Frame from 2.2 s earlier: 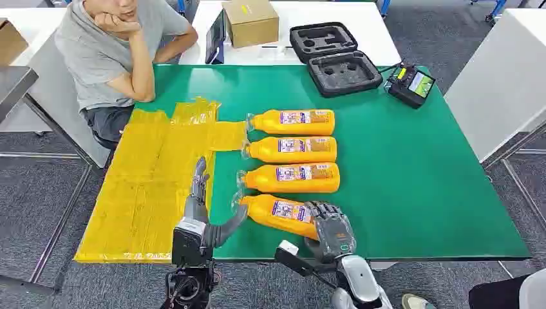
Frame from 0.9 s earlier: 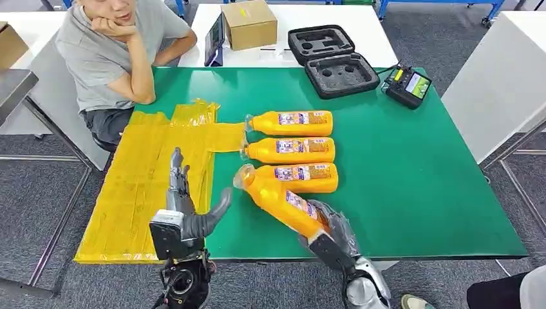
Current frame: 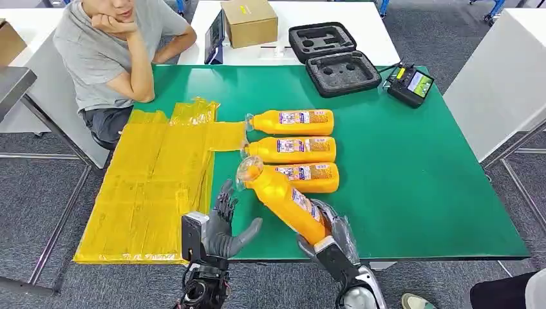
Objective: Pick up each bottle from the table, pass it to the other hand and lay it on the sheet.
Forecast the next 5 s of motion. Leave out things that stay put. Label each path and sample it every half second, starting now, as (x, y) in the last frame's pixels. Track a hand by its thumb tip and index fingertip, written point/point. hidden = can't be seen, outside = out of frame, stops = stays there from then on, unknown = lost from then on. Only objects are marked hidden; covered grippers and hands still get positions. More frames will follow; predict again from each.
orange detergent bottle: (286, 202) (273, 202) (265, 206) (262, 206) (255, 209) (253, 209) (253, 209) (253, 209) (251, 208) (235, 197) (214, 168)
left robot hand: (258, 220)/(229, 181) (264, 224)/(236, 188) (267, 224)/(235, 193) (260, 215)/(238, 196) (255, 209)/(236, 197) (267, 215)/(238, 199) (270, 218)/(236, 198) (273, 221)/(235, 197) (272, 220)/(230, 197) (258, 209)/(212, 186) (230, 185)/(196, 154)
right robot hand: (299, 238)/(311, 200) (288, 236)/(299, 199) (282, 241)/(291, 201) (277, 241)/(286, 202) (268, 244)/(279, 206) (265, 245)/(276, 207) (263, 246)/(275, 207) (262, 247)/(273, 207) (256, 255)/(270, 202) (253, 261)/(268, 199) (254, 260)/(270, 199)

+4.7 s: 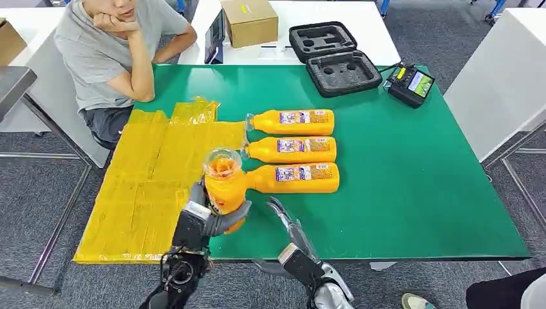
orange detergent bottle: (225, 190) (207, 153) (177, 169) (150, 181) (136, 186) (136, 190) (144, 190) (154, 194) (162, 181) (164, 176) (164, 183)
left robot hand: (249, 202)/(202, 179) (217, 174)/(191, 137) (191, 186)/(182, 150) (166, 196)/(169, 161) (153, 201)/(156, 166) (152, 205)/(155, 169) (157, 206)/(163, 170) (164, 211)/(173, 176) (170, 208)/(178, 169) (172, 209)/(179, 166) (170, 219)/(179, 170)
right robot hand: (253, 261)/(268, 200) (254, 259)/(271, 199) (252, 258)/(267, 198) (248, 259)/(262, 198) (244, 263)/(257, 199) (243, 264)/(255, 200) (243, 263)/(255, 200) (244, 264)/(254, 199) (246, 263)/(257, 198) stops

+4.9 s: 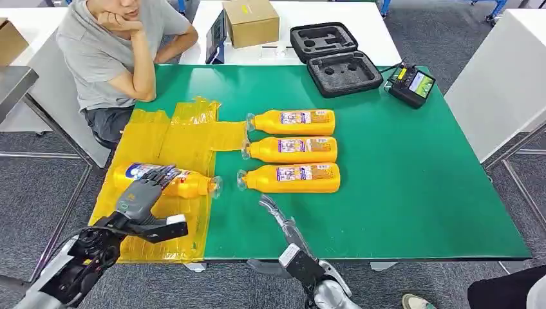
left robot hand: (169, 219)/(181, 171) (176, 215)/(172, 167) (186, 212)/(177, 159) (202, 212)/(186, 154) (229, 216)/(204, 155) (255, 221)/(221, 156) (264, 221)/(230, 153) (272, 221)/(240, 150) (281, 220)/(249, 147) (285, 216)/(254, 143) (284, 213)/(252, 141)
right robot hand: (247, 261)/(260, 198) (248, 262)/(259, 199) (249, 259)/(263, 196) (261, 254)/(279, 191) (290, 245)/(315, 186) (318, 237)/(350, 180) (320, 230)/(341, 176) (322, 222)/(332, 172) (323, 214)/(323, 168) (319, 206)/(317, 161) (311, 204)/(305, 159)

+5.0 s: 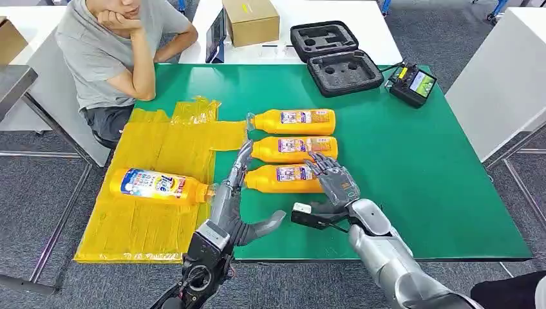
left robot hand: (284, 213)/(252, 141) (283, 211)/(251, 139) (285, 211)/(253, 138) (287, 211)/(256, 138) (288, 211)/(259, 138) (289, 210)/(259, 137) (289, 209)/(259, 135) (289, 208)/(258, 134) (287, 204)/(254, 132) (285, 201)/(249, 130) (281, 199)/(244, 134)

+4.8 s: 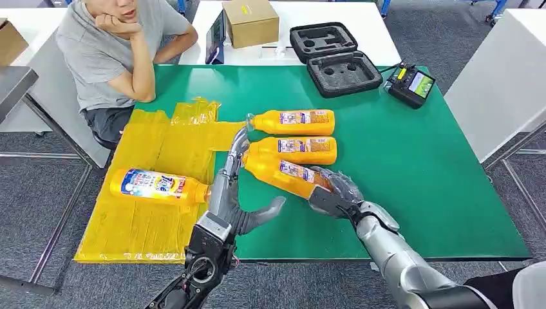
orange detergent bottle: (160, 186) (160, 186) (160, 186) (160, 186) (160, 186) (160, 186) (160, 186) (160, 186) (160, 186) (166, 163) (175, 124)
orange detergent bottle: (288, 177) (284, 177) (280, 177) (276, 177) (270, 177) (268, 178) (266, 180) (258, 185) (254, 188) (255, 191) (257, 193)
left robot hand: (283, 199)/(246, 129) (278, 199)/(242, 141) (272, 199)/(238, 153) (272, 201)/(238, 163) (281, 205)/(244, 172) (285, 210)/(249, 178) (284, 212)/(248, 182) (281, 207)/(240, 184) (280, 205)/(236, 187) (281, 207)/(236, 187) (282, 210)/(238, 187)
right robot hand: (311, 203)/(310, 167) (305, 208)/(310, 170) (300, 213)/(310, 173) (294, 217)/(307, 174) (288, 219)/(300, 175) (284, 222)/(296, 177) (282, 226)/(293, 181) (273, 229)/(285, 186) (269, 231)/(281, 188) (266, 237)/(279, 187) (263, 245)/(276, 183)
human hand: (116, 18)/(97, 16) (116, 17)/(97, 16) (116, 17)/(97, 15) (116, 16)/(97, 15) (116, 16)/(97, 15) (116, 16)/(97, 15) (116, 16)/(98, 15) (116, 16)/(98, 14) (135, 78)/(120, 87) (151, 116)/(139, 133) (154, 109)/(143, 127)

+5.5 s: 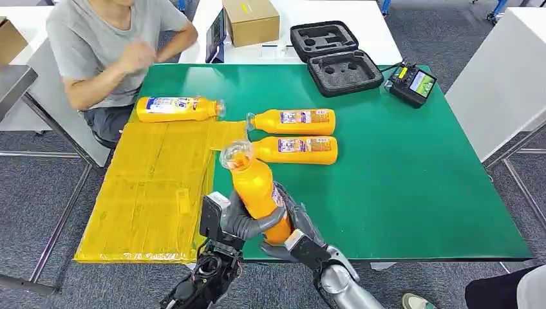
orange detergent bottle: (257, 194) (219, 172) (201, 166) (209, 175) (179, 178) (167, 177) (165, 179) (165, 181) (165, 182) (166, 182) (169, 184)
left robot hand: (283, 210)/(238, 187) (247, 186)/(196, 170) (225, 181)/(179, 161) (210, 197)/(208, 151) (183, 197)/(193, 158) (173, 195)/(181, 157) (173, 197)/(177, 160) (176, 198)/(177, 164) (175, 199)/(177, 164) (176, 200)/(179, 165) (177, 201)/(182, 166)
human hand: (151, 51)/(148, 45) (122, 3)/(108, 1) (121, 11)/(103, 9) (119, 13)/(100, 12) (119, 13)/(100, 11) (119, 13)/(100, 11) (119, 13)/(101, 11) (121, 14)/(102, 12) stops

